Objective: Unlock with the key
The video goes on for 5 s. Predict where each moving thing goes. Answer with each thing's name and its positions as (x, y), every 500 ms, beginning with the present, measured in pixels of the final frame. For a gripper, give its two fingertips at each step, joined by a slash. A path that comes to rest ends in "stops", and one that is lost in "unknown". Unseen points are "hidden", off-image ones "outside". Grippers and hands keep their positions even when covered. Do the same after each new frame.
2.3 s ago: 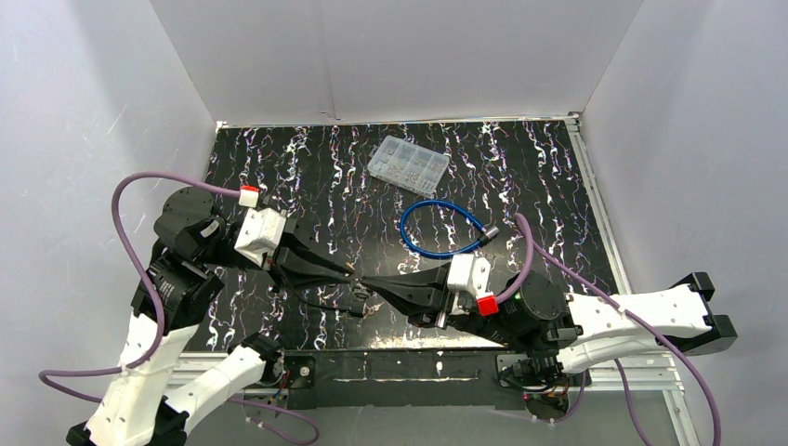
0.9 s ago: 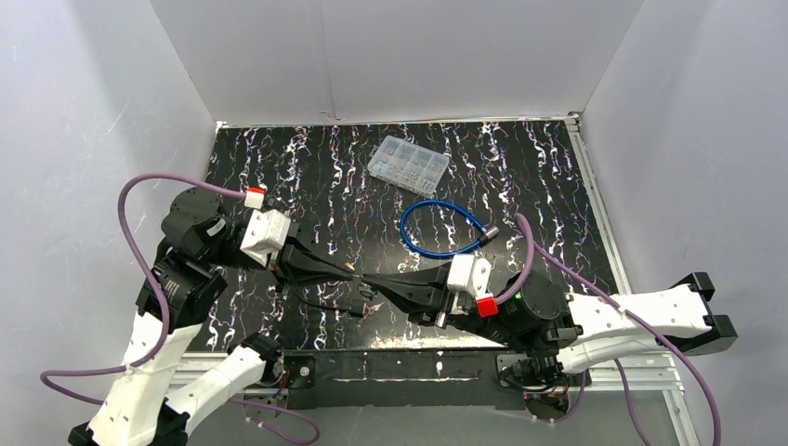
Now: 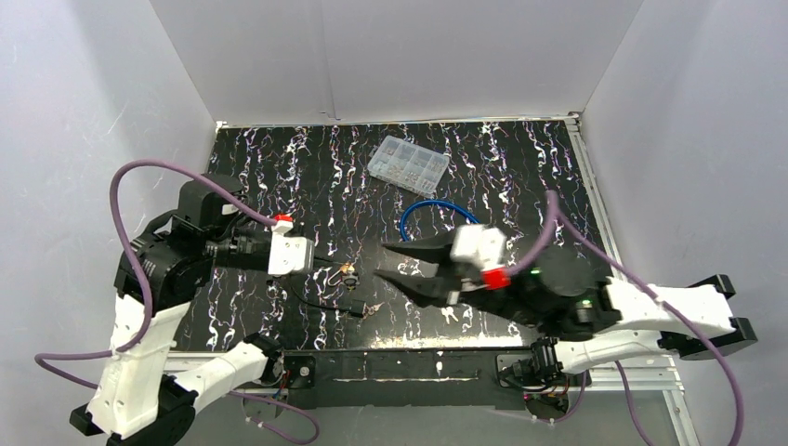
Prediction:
bunch of black-headed keys: (348, 278) (339, 297) (328, 304) (329, 300) (335, 289) (336, 287) (335, 289) (333, 292) (334, 292) (331, 292) (347, 292)
left gripper: (341, 262)/(340, 266) (333, 288)/(331, 291) (319, 292)/(318, 295) (321, 285)/(320, 288) (325, 275)/(324, 279) (324, 274)/(323, 277) (323, 277)/(322, 281) (321, 280)/(320, 283) stops
right gripper: (382, 245)/(374, 272) (339, 280)/(337, 301) (324, 271)/(321, 294) (328, 271)/(323, 292) (331, 271)/(329, 283) (333, 268)/(329, 283) (334, 270)/(330, 285) (332, 273)/(327, 288) (332, 272)/(327, 287) (325, 275)/(323, 287) (340, 277)/(339, 286)

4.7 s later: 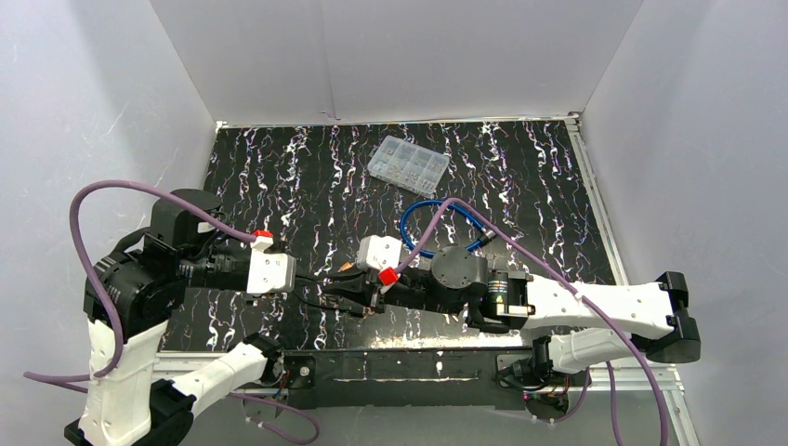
brass padlock: (343, 272) (343, 272) (343, 272) (343, 272) (343, 272) hidden (347, 269) (328, 301) (322, 308) (318, 297) (312, 277)
bunch of black-headed keys: (330, 292) (361, 293) (391, 294) (415, 292) (422, 281) (430, 270) (424, 271) (405, 287) (398, 288) (400, 282) (392, 277)
left gripper: (320, 280)/(319, 283) (330, 279)/(318, 290) (340, 279)/(316, 296) (351, 276)/(318, 298) (362, 268)/(330, 287) (359, 262)/(343, 271) (356, 266)/(351, 277) (335, 296)/(329, 310) (330, 300)/(324, 317) (326, 287)/(321, 305) (320, 270)/(316, 285)
right gripper: (324, 277)/(323, 287) (354, 278)/(354, 286) (385, 278)/(385, 284) (411, 276)/(411, 281) (424, 267)/(424, 272) (431, 259)/(431, 264) (422, 261)/(422, 266) (406, 274)/(406, 279) (395, 278)/(395, 283) (395, 270)/(395, 275) (387, 263)/(387, 268)

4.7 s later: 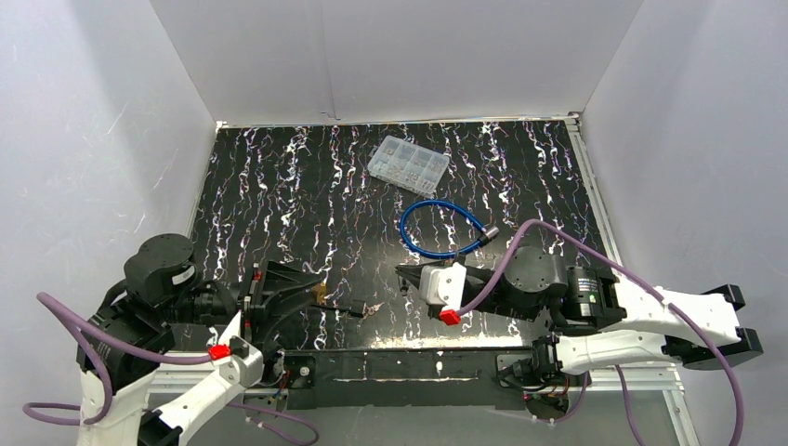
brass padlock: (316, 291) (310, 268) (303, 245) (280, 227) (280, 232) (282, 233) (285, 235) (285, 235) (283, 234) stops
bunch of black-headed keys: (401, 280) (386, 276) (371, 274) (342, 271) (332, 262) (326, 263) (319, 263) (315, 263) (313, 263) (308, 262) (298, 254)
left gripper: (324, 281)/(319, 298) (318, 263)/(314, 277) (312, 245)/(309, 257) (289, 223)/(287, 237) (287, 225)/(284, 240) (290, 227)/(288, 242) (294, 228)/(291, 244) (294, 228)/(292, 244) (291, 227)/(289, 243) stops
right gripper: (395, 266)/(395, 271) (382, 262)/(382, 266) (367, 260)/(367, 265) (338, 260)/(338, 264) (329, 251)/(329, 256) (322, 251)/(322, 256) (316, 250)/(316, 255) (310, 250)/(310, 255) (305, 250)/(305, 255) (300, 249)/(300, 254) (292, 240)/(292, 245)

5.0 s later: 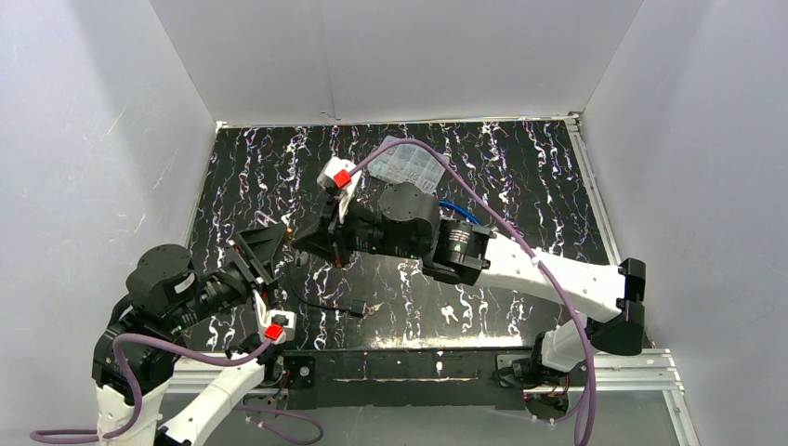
brass padlock: (280, 230) (284, 233) (294, 236) (317, 240) (328, 247) (328, 249) (326, 251) (324, 256) (321, 256) stops
bunch of black-headed keys: (298, 254) (304, 253) (316, 254) (345, 262) (358, 270) (356, 273) (352, 275) (346, 276) (343, 274) stops
left gripper: (287, 225)/(286, 239) (296, 219)/(293, 247) (304, 214)/(301, 257) (307, 214)/(307, 271) (322, 218)/(314, 272) (337, 232)/(325, 270) (337, 247)/(331, 267) (333, 255)/(330, 264) (330, 256)/(327, 264) stops
right gripper: (292, 240)/(292, 245) (295, 240)/(295, 244) (305, 240)/(305, 246) (335, 246)/(335, 252) (349, 253)/(349, 259) (348, 255)/(348, 260) (344, 257)/(344, 262) (347, 253)/(346, 272) (356, 233)/(353, 260) (348, 235)/(346, 258) (338, 246)/(335, 260)

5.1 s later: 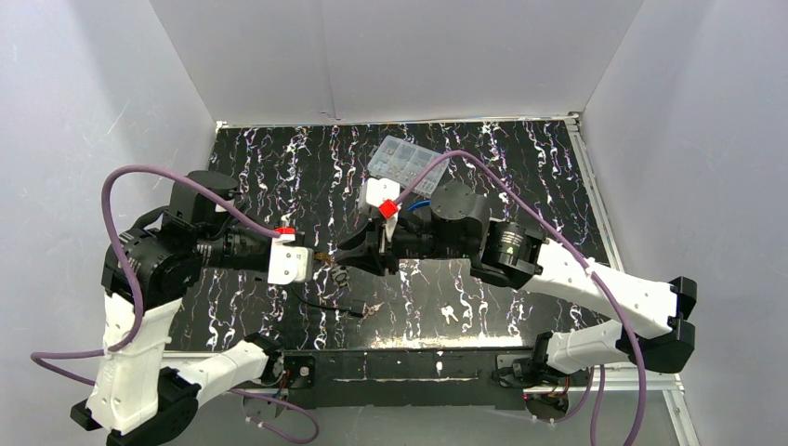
brass padlock: (315, 256) (315, 257) (311, 255) (306, 252) (310, 247) (314, 242) (319, 233) (320, 229) (320, 227) (338, 214) (343, 226)
bunch of black-headed keys: (340, 272) (335, 275) (332, 267) (326, 263) (337, 260) (348, 257) (352, 248) (348, 253) (346, 247) (366, 235) (369, 244)
left gripper: (324, 254)/(323, 262) (323, 255)/(321, 262) (318, 251)/(317, 260) (313, 249)/(309, 260) (321, 247)/(317, 258) (329, 245)/(325, 255) (334, 237)/(331, 247) (336, 234)/(332, 242) (337, 229)/(332, 238) (331, 216)/(324, 234) (323, 194)/(320, 237)
right gripper: (336, 248)/(334, 260) (329, 256)/(329, 263) (325, 254)/(325, 259) (319, 252)/(319, 256) (334, 233)/(334, 239) (349, 215)/(349, 221) (348, 225)/(349, 231) (341, 225)/(342, 231) (336, 220)/(338, 227) (355, 210)/(356, 215) (361, 221)/(363, 226)

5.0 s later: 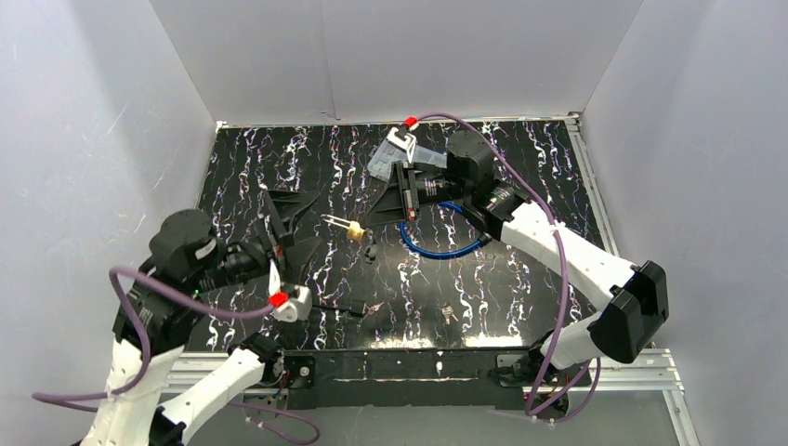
brass padlock: (343, 227) (342, 236) (342, 241) (335, 241) (337, 243) (341, 248) stops
bunch of black-headed keys: (369, 245) (368, 251) (368, 254) (357, 259) (359, 256) (363, 260) (366, 265) (364, 267) (360, 268) (356, 269) (352, 269)
left gripper: (323, 192)/(320, 238) (324, 221)/(317, 239) (326, 230)/(322, 241) (327, 227)/(321, 239) (317, 213)/(319, 241) (300, 195)/(317, 245) (283, 176)/(316, 250) (277, 170)/(315, 251) (276, 170)/(314, 251) (275, 170)/(314, 250) (287, 201)/(313, 264)
right gripper: (362, 222)/(363, 227) (360, 229)/(361, 234) (357, 231)/(359, 236) (348, 234)/(351, 239) (351, 237)/(354, 241) (354, 241)/(358, 245) (357, 245)/(362, 249) (357, 248)/(362, 251) (354, 250)/(361, 253) (352, 252)/(360, 255) (387, 275)/(396, 277)

